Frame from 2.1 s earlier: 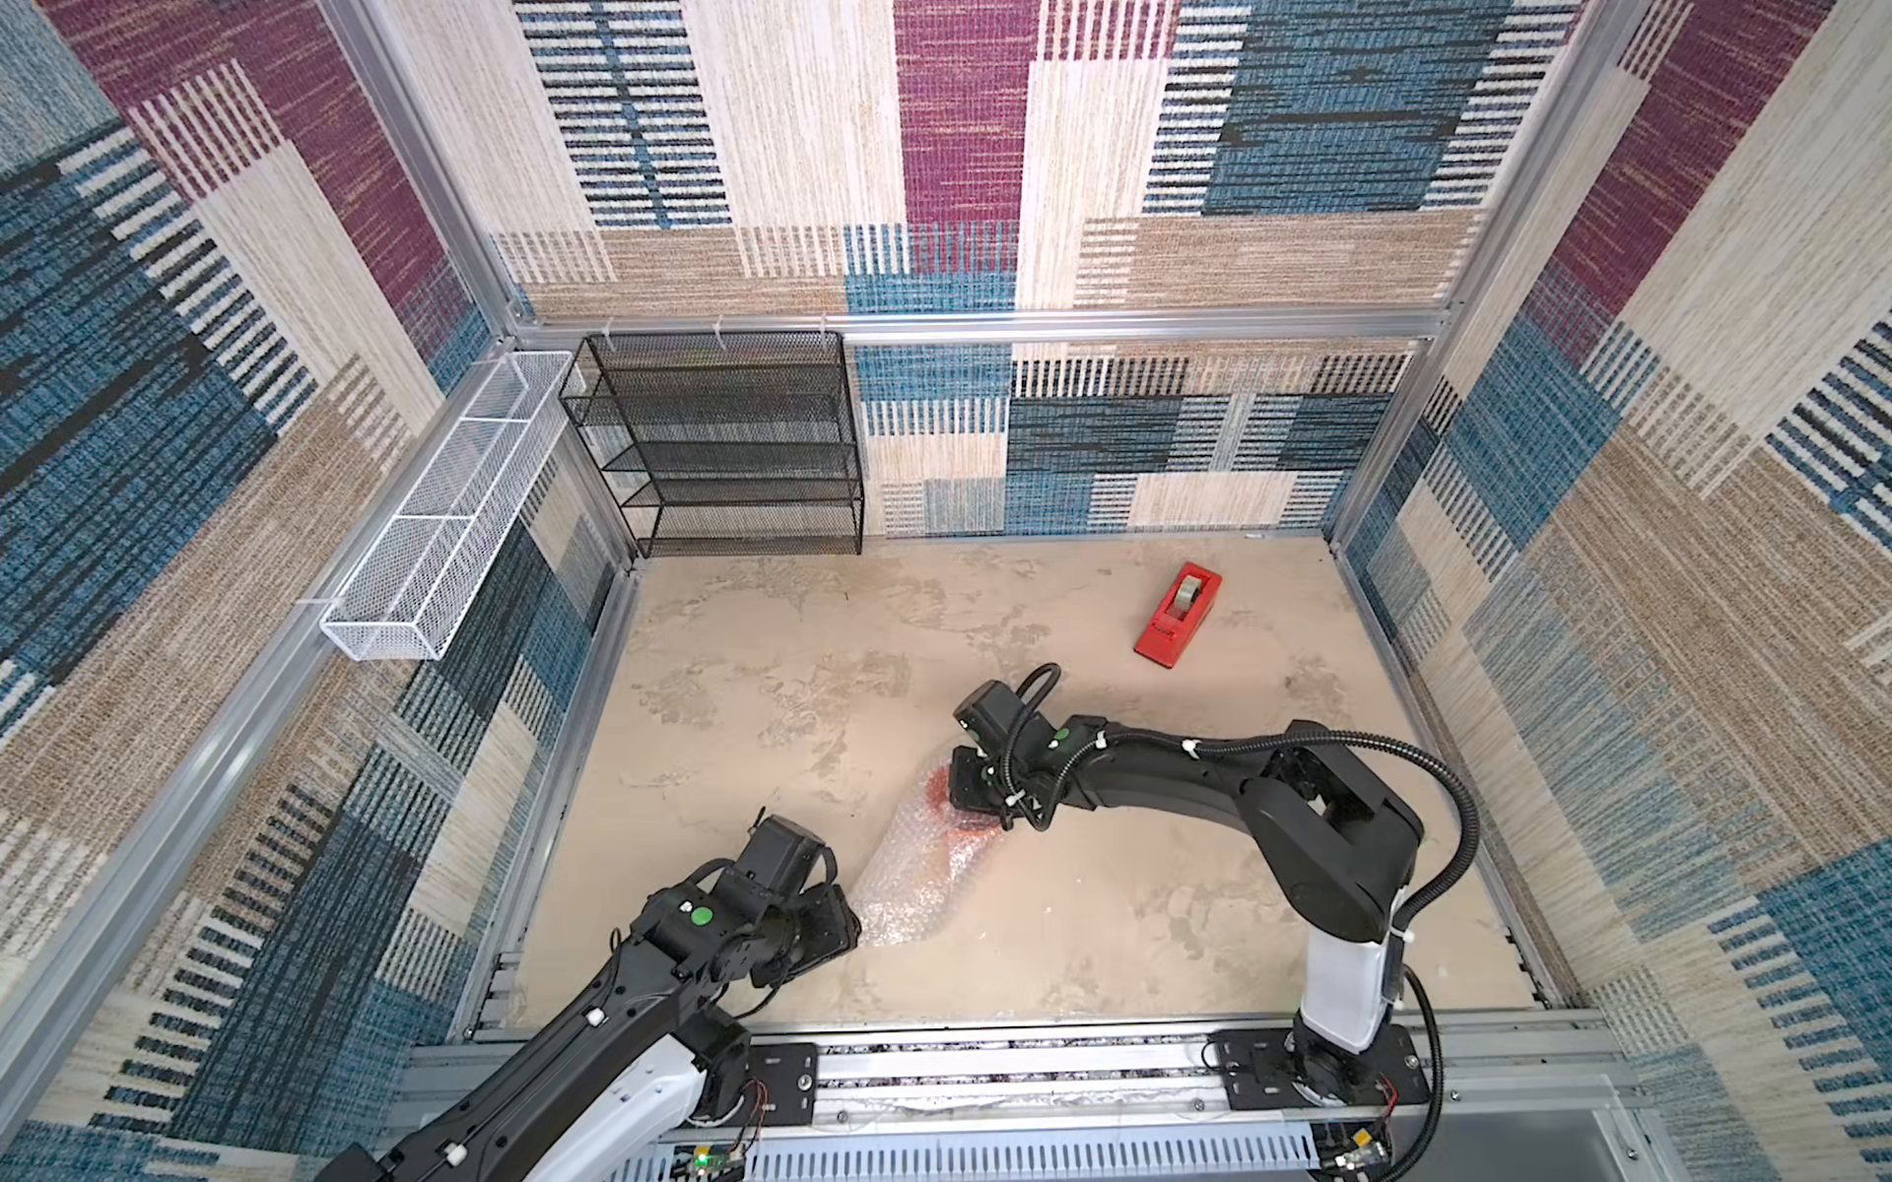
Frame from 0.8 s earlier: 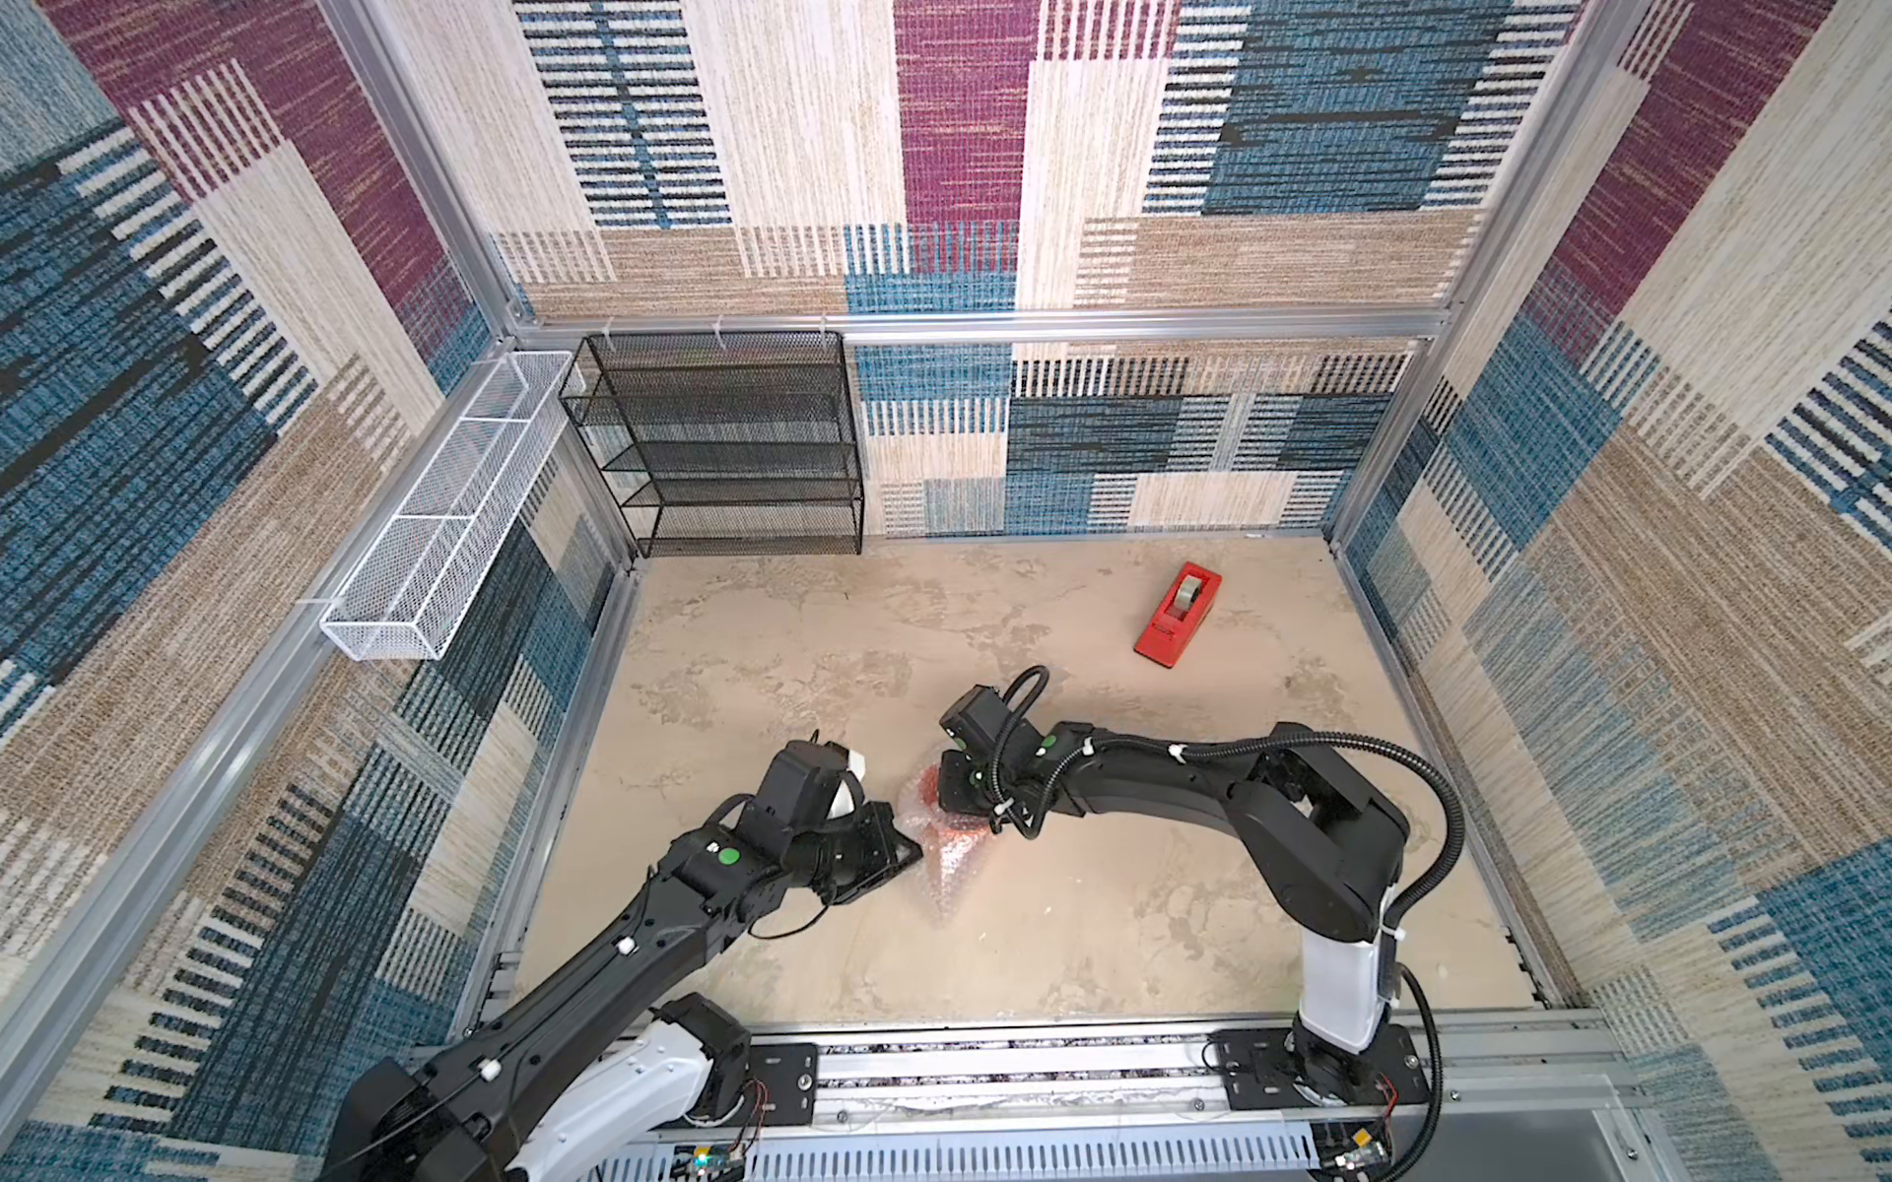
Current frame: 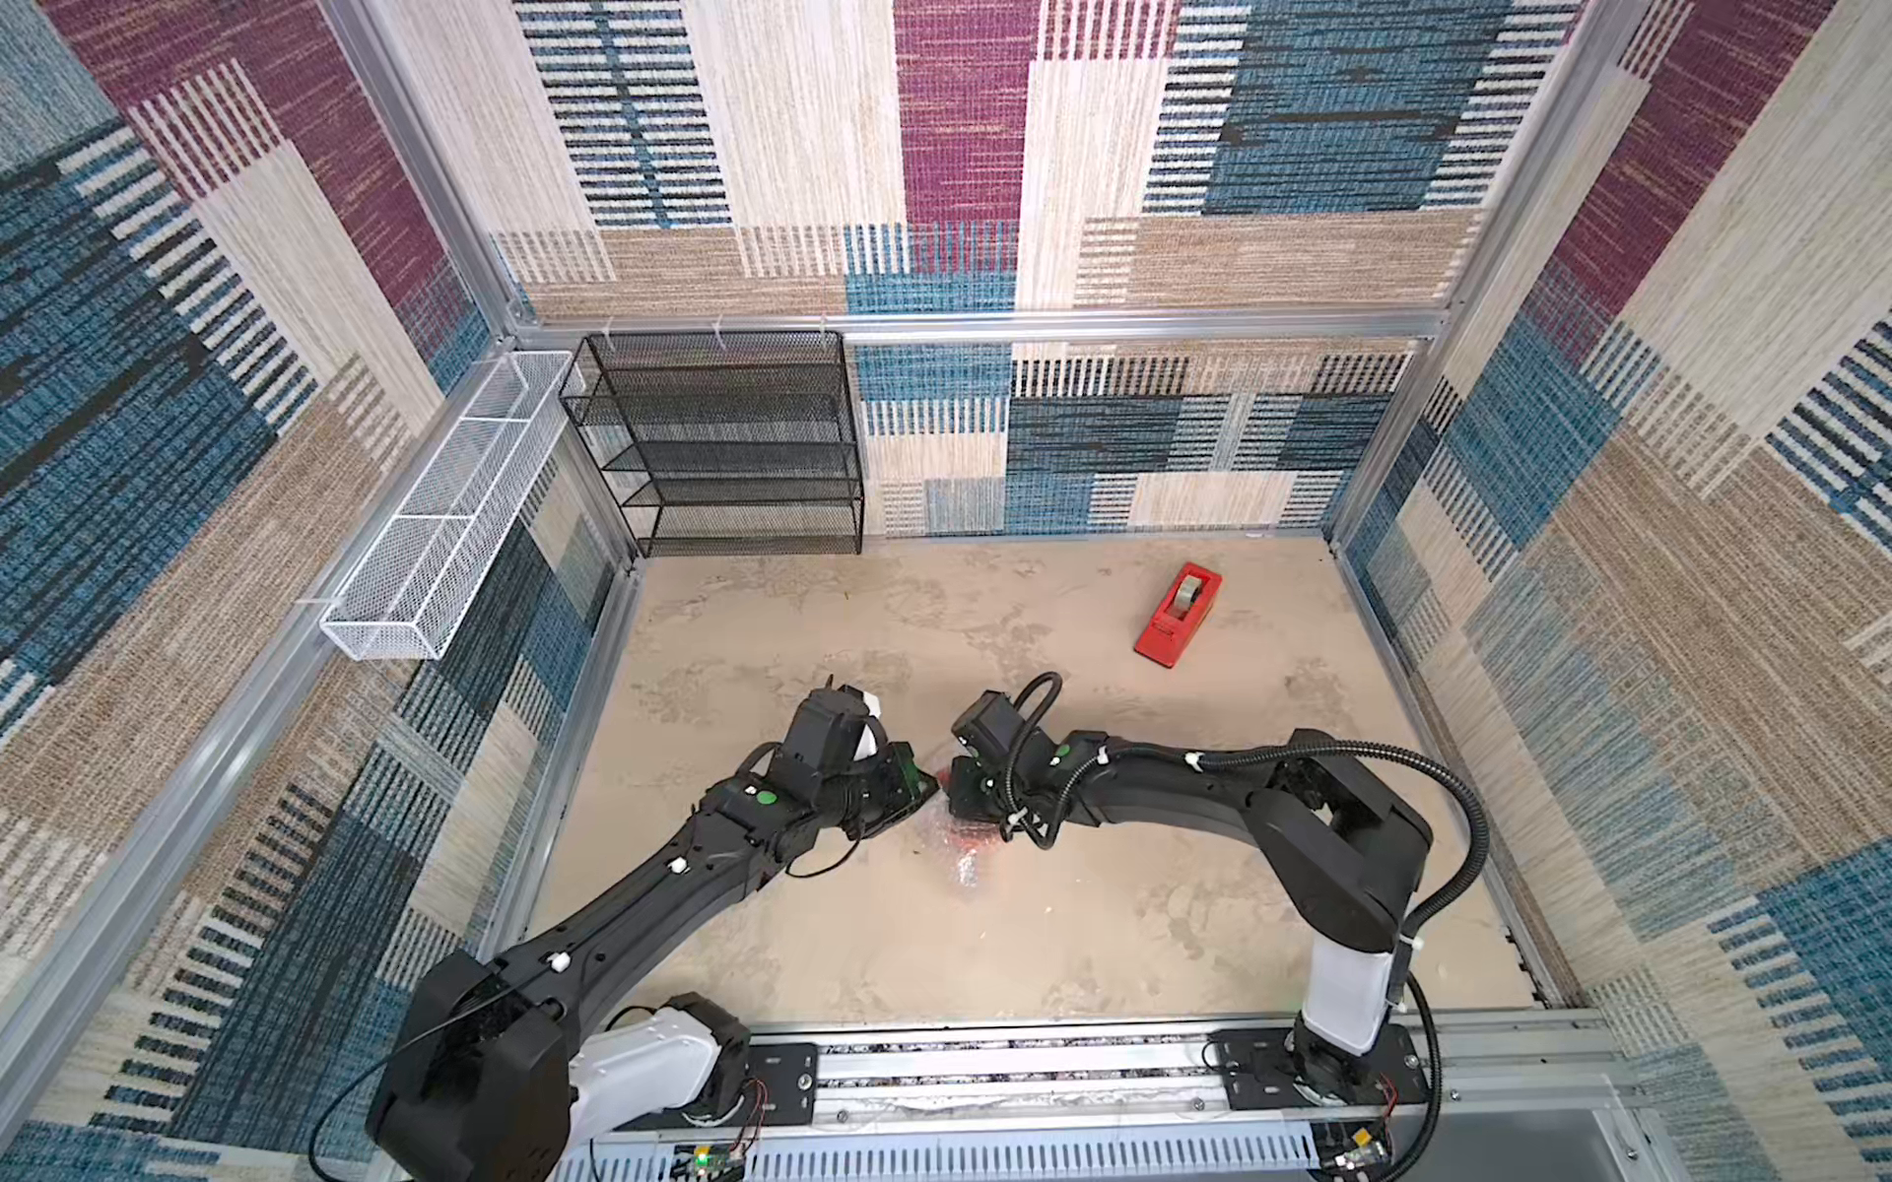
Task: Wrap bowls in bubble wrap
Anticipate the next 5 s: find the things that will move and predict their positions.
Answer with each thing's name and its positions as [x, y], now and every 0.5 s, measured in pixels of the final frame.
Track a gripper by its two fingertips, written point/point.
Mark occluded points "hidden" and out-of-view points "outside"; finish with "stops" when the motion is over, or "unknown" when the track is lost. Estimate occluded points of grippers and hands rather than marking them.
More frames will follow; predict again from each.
bubble-wrapped red bowl: [961, 816] [964, 814] [970, 813] [980, 815] [989, 816] [999, 814] [1006, 809] [1011, 805] [1020, 805] [1033, 806] [1038, 807]
robot's left gripper: [934, 785]/[934, 785] [943, 764]/[944, 763] [964, 768]/[965, 767] [973, 773]/[974, 773] [982, 771]/[982, 771] [992, 771]/[993, 771] [1005, 777]/[1006, 777] [1019, 779]/[1020, 779] [1033, 793]/[1034, 793] [1040, 805]/[1041, 805] [1037, 809]/[1047, 806]
robot's right gripper: [949, 799]/[964, 801] [954, 800]/[974, 803] [958, 797]/[985, 802] [965, 798]/[1003, 805] [974, 792]/[1012, 800] [994, 783]/[1027, 791] [1022, 771]/[1050, 777] [1048, 772]/[1075, 778] [1057, 773]/[1086, 781] [1086, 733]/[1119, 744] [1120, 708]/[1155, 721]

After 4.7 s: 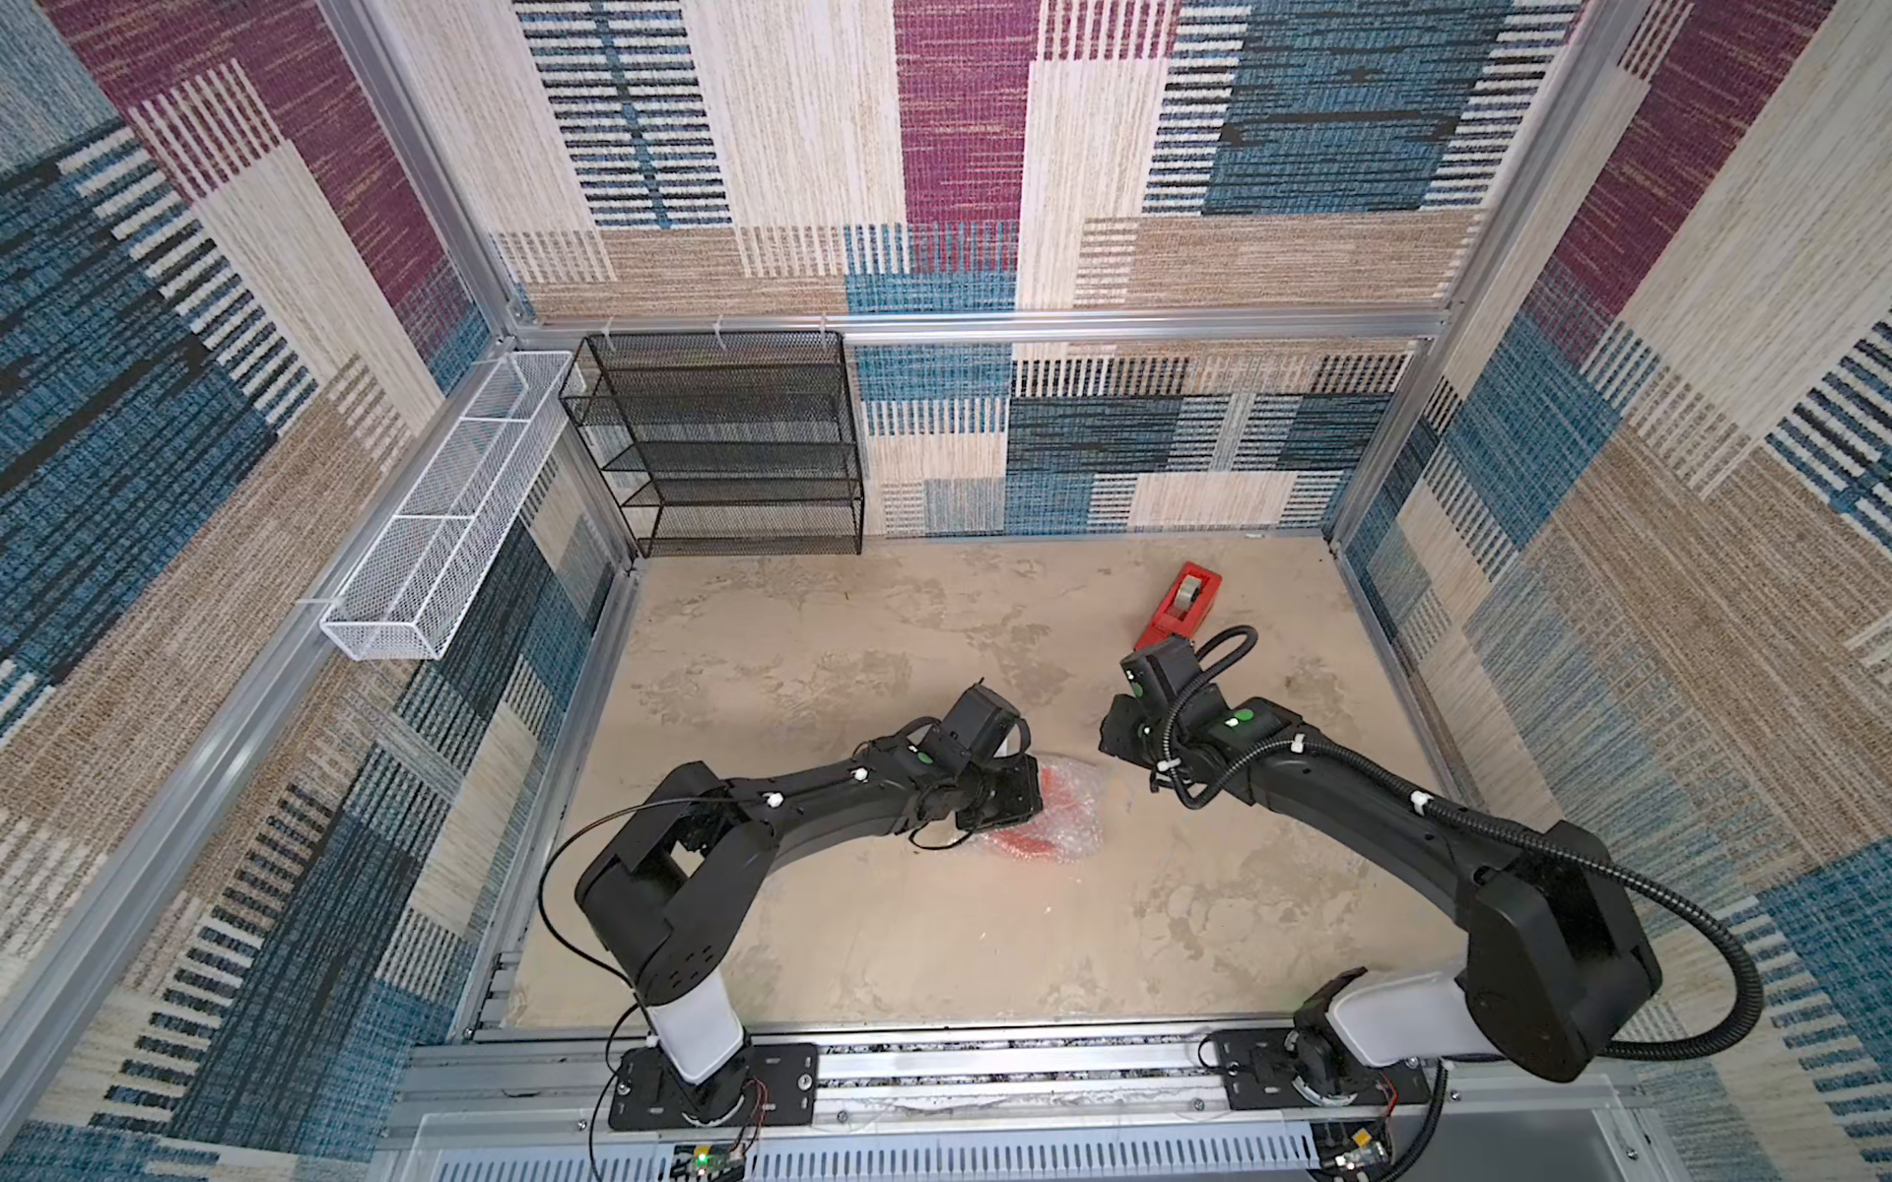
robot's right gripper: [1103, 726]/[1137, 738] [1131, 697]/[1166, 711] [1171, 631]/[1204, 646] [1164, 616]/[1190, 630] [1159, 614]/[1182, 627] [1156, 606]/[1175, 617] [1155, 612]/[1171, 621] [1156, 617]/[1167, 624] [1159, 620]/[1160, 621] [1162, 620]/[1163, 620] [1163, 614]/[1182, 627]

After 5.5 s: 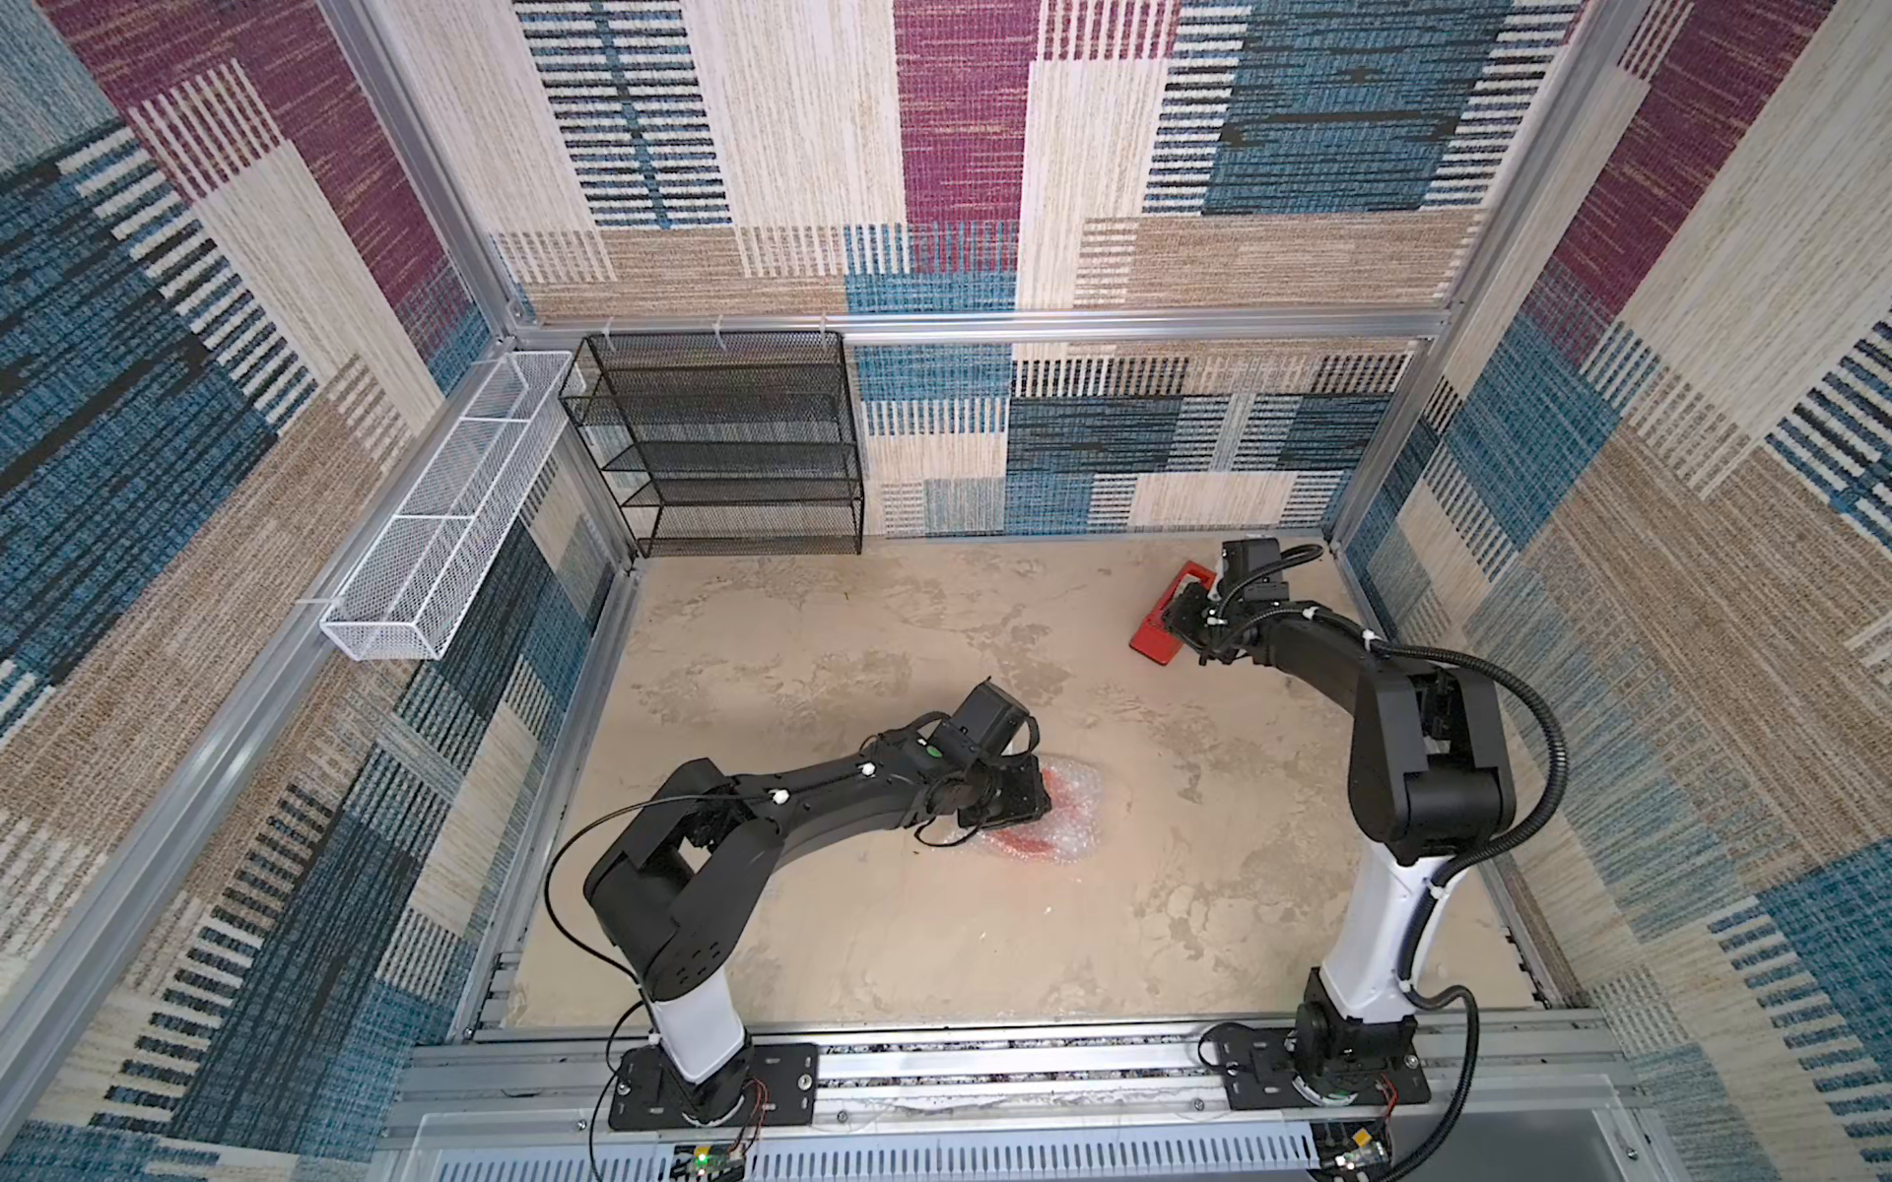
robot's right gripper: [1164, 615]/[1181, 627] [1165, 598]/[1181, 610] [1166, 612]/[1182, 624] [1164, 604]/[1180, 616] [1163, 609]/[1179, 621] [1158, 604]/[1173, 615] [1159, 609]/[1165, 614] [1151, 615]/[1151, 615] [1135, 606]/[1135, 606] [1141, 600]/[1153, 615] [1145, 613]/[1158, 629]

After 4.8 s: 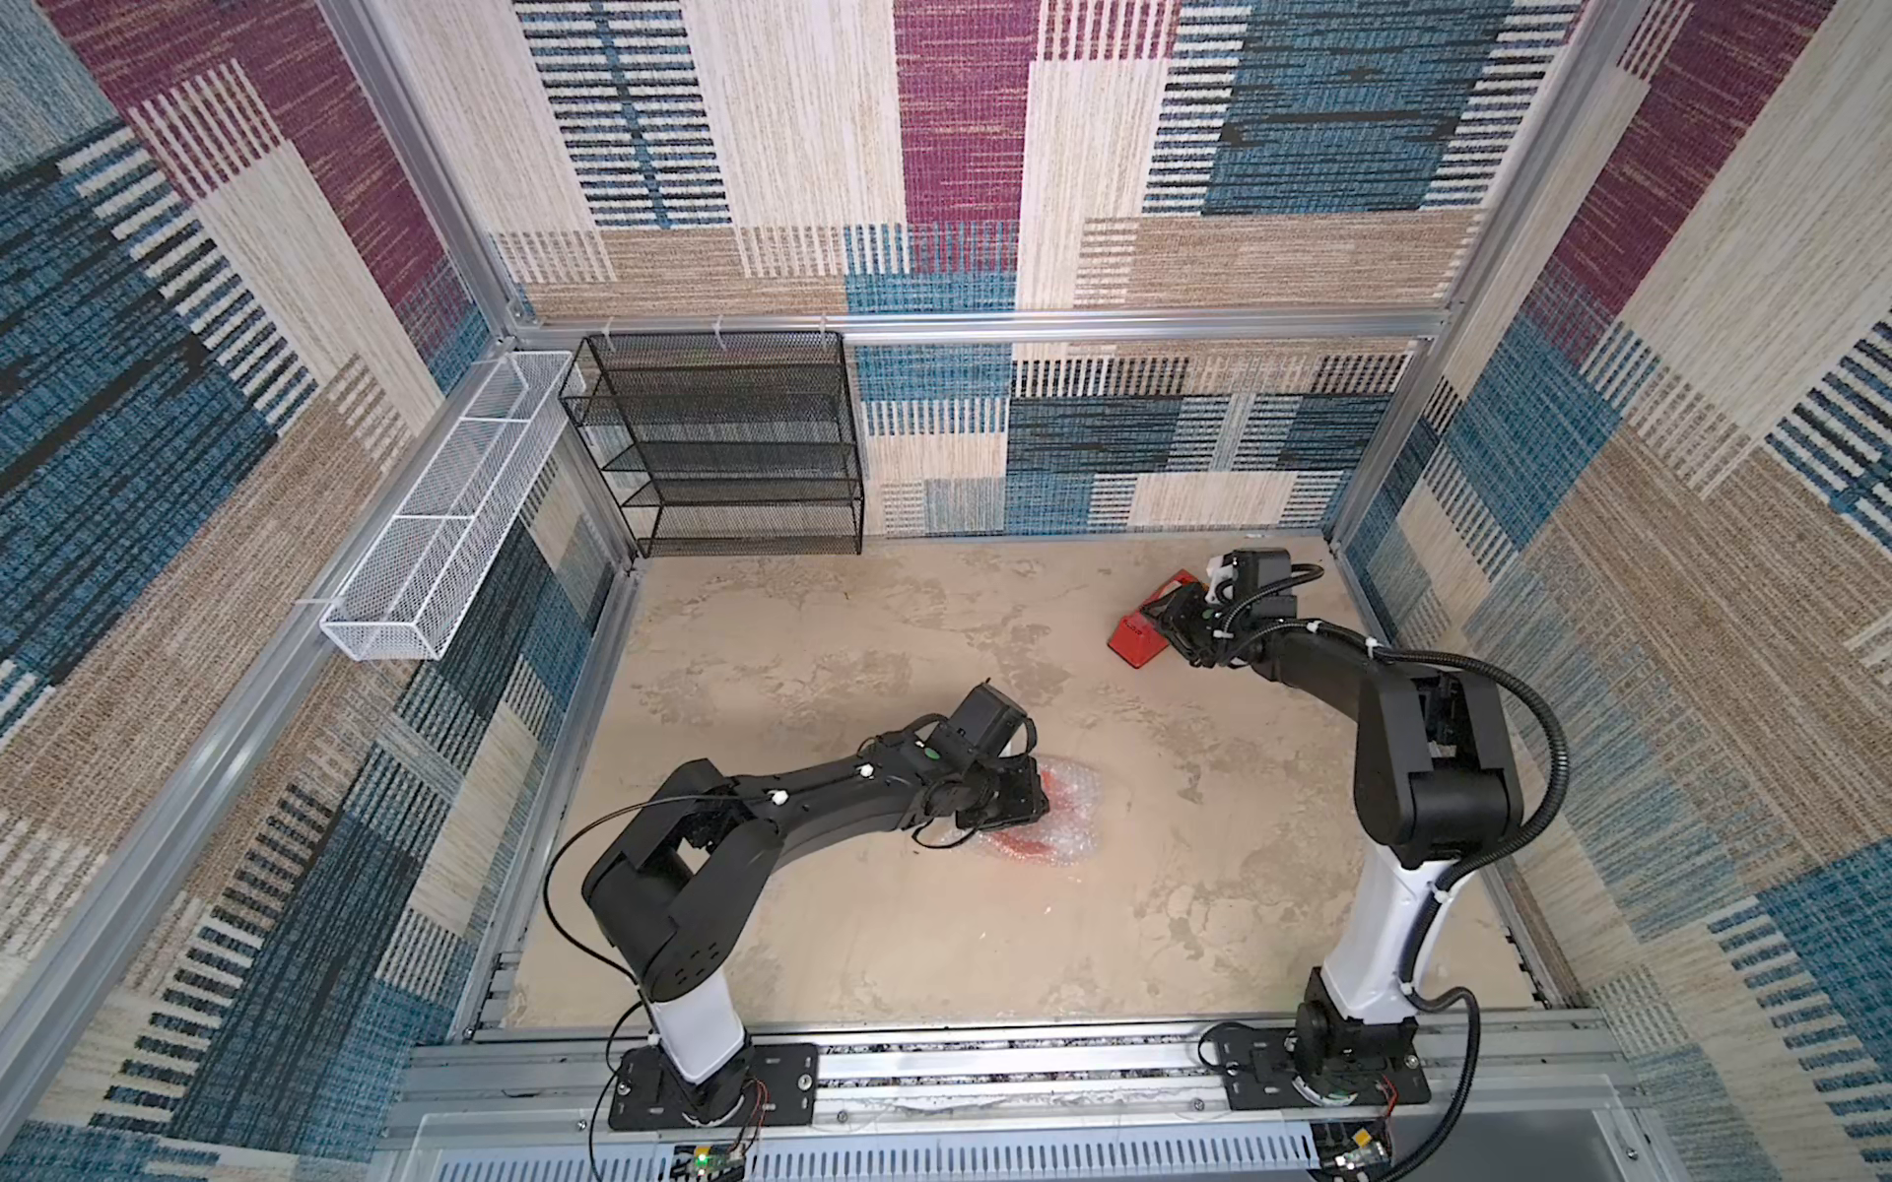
red tape dispenser: [1159, 618] [1159, 618] [1159, 618] [1158, 618] [1146, 622] [1128, 634] [1114, 652] [1105, 660] [1098, 661] [1089, 665] [1083, 669]
robot's right gripper: [1142, 608]/[1156, 624] [1144, 615]/[1158, 632] [1134, 607]/[1147, 623] [1136, 615]/[1138, 617] [1125, 617]/[1126, 618] [1121, 606]/[1121, 607] [1120, 615]/[1120, 615] [1111, 602]/[1111, 603] [1097, 598]/[1097, 598] stops

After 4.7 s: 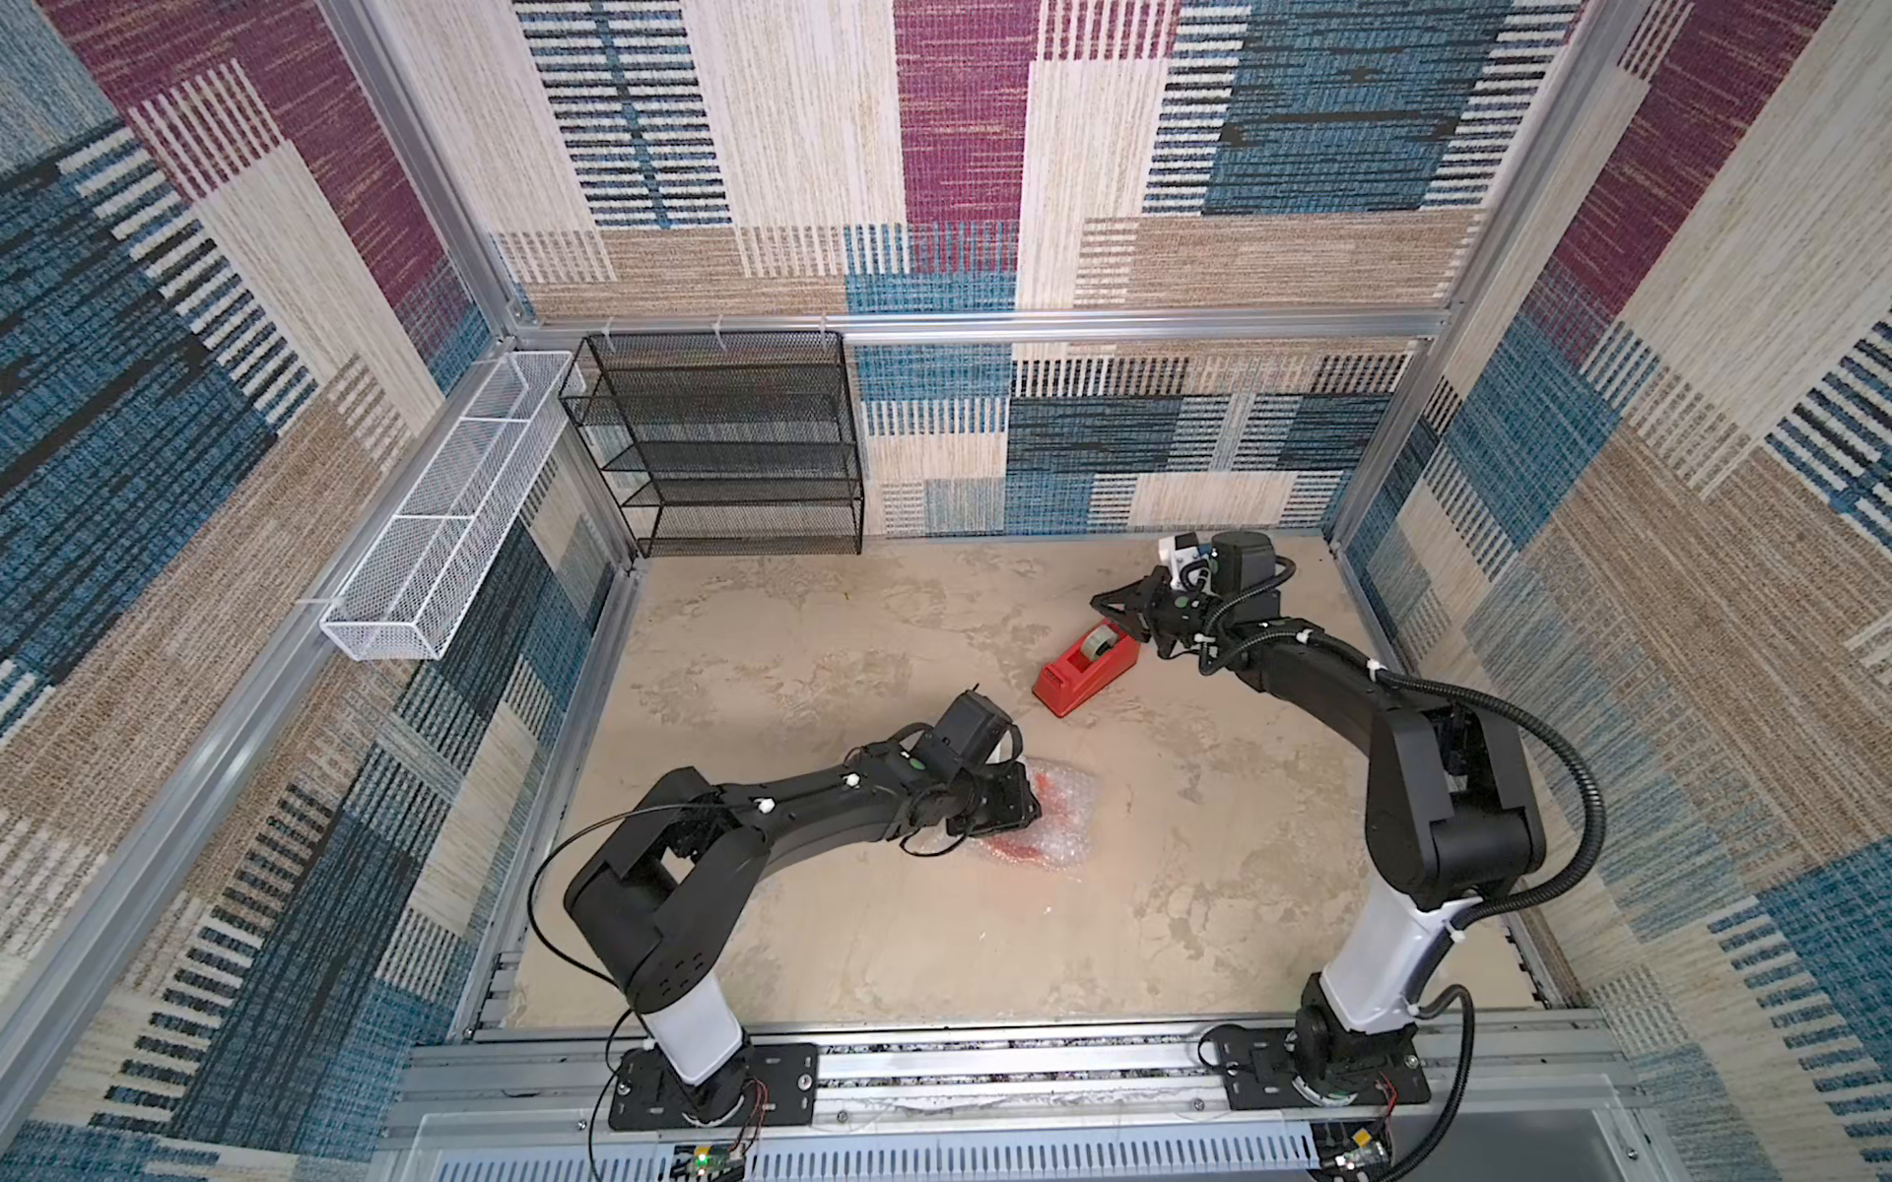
robot's right gripper: [1092, 599]/[1092, 600] [1087, 598]/[1087, 599] [1040, 660]/[1041, 660] [1021, 690]/[1021, 690] [1019, 694]/[1019, 695] [1036, 685]/[1036, 685] [1095, 717]/[1095, 718] [1101, 703]/[1102, 703] [1083, 721]/[1084, 721] [1072, 746]/[1073, 746] [1081, 800]/[1081, 800]

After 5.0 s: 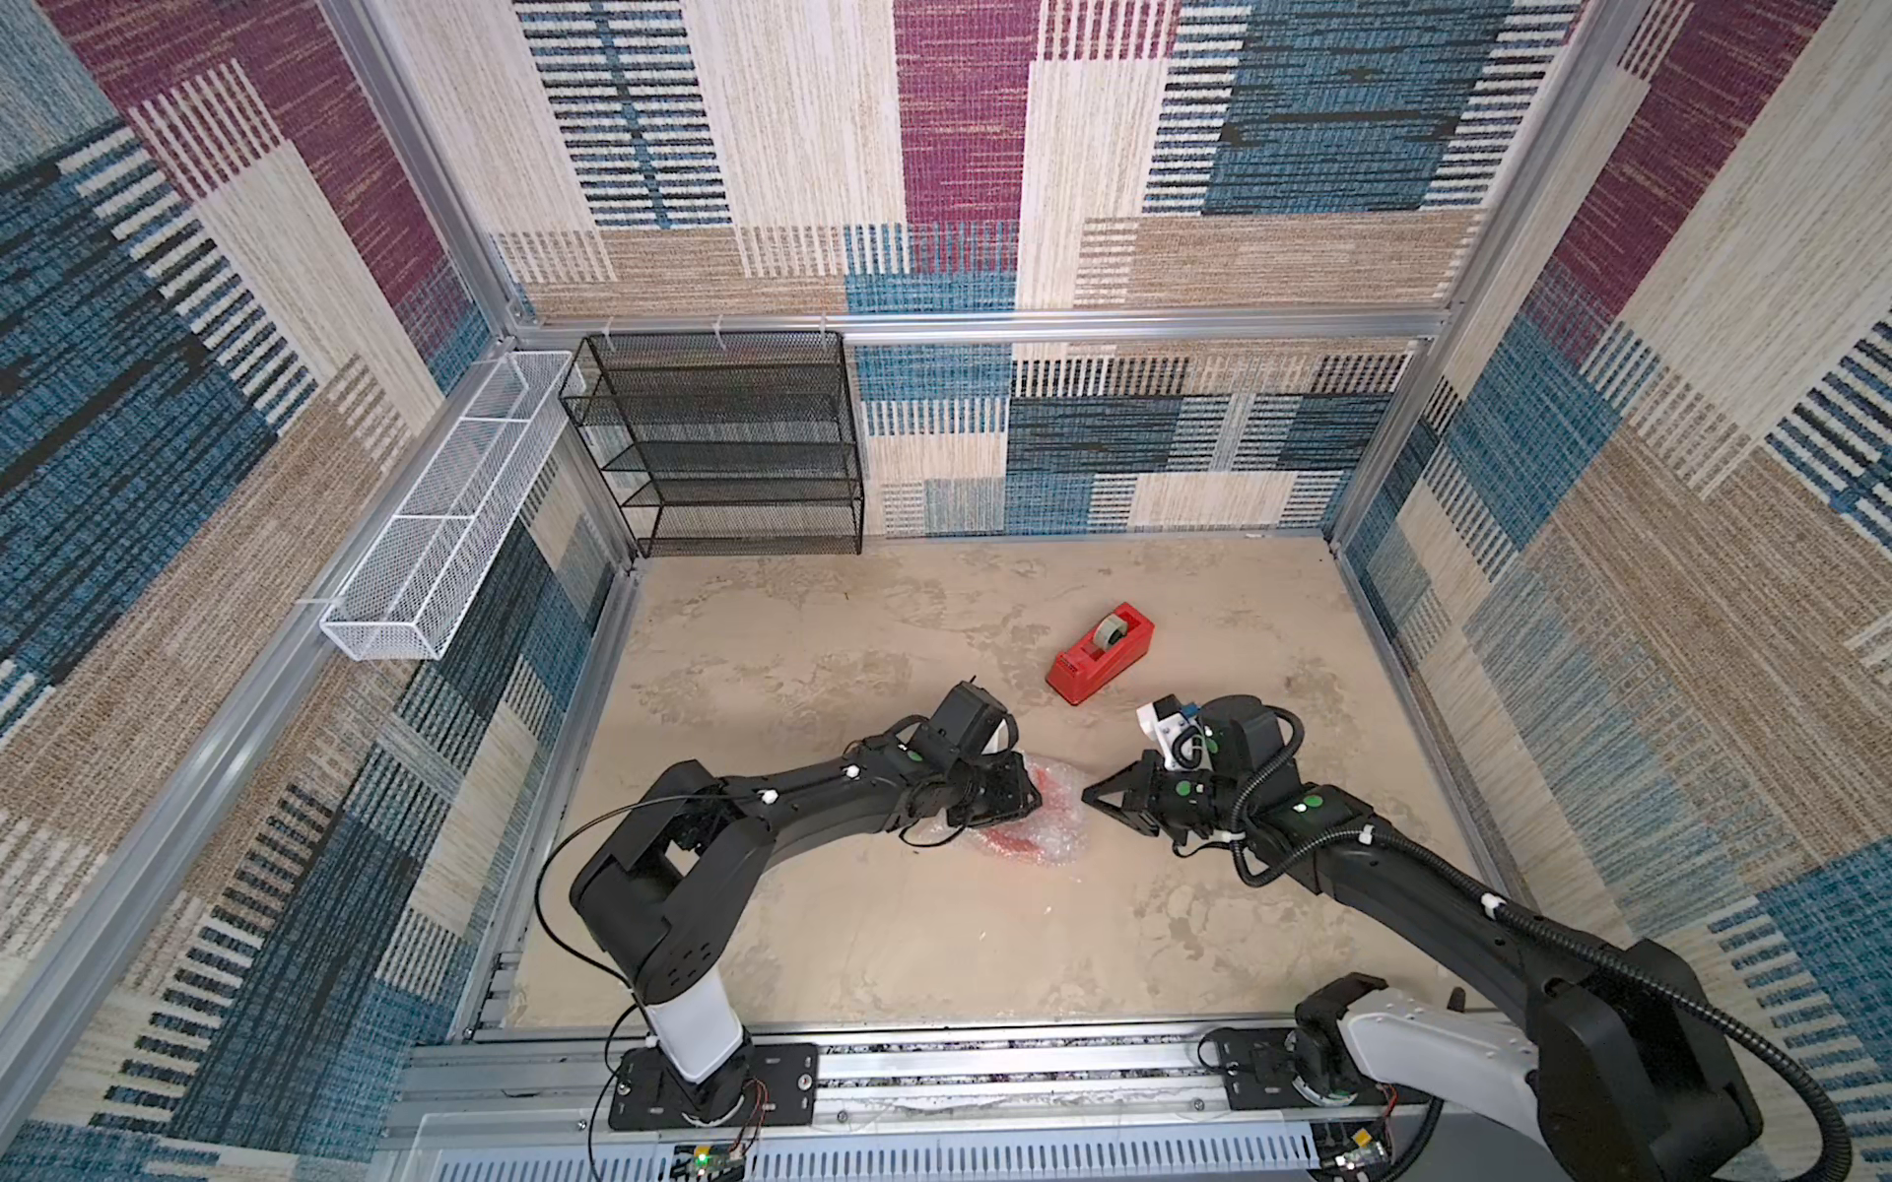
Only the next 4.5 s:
robot's right gripper: [1082, 797]/[1083, 798] [1054, 834]/[1055, 834] [1035, 852]/[1035, 853] [1029, 849]/[1030, 849] [1027, 862]/[1028, 863] [1009, 843]/[1009, 843] [1024, 824]/[1024, 824] [1023, 815]/[1023, 815] [1024, 808]/[1024, 808] [1021, 796]/[1022, 796]

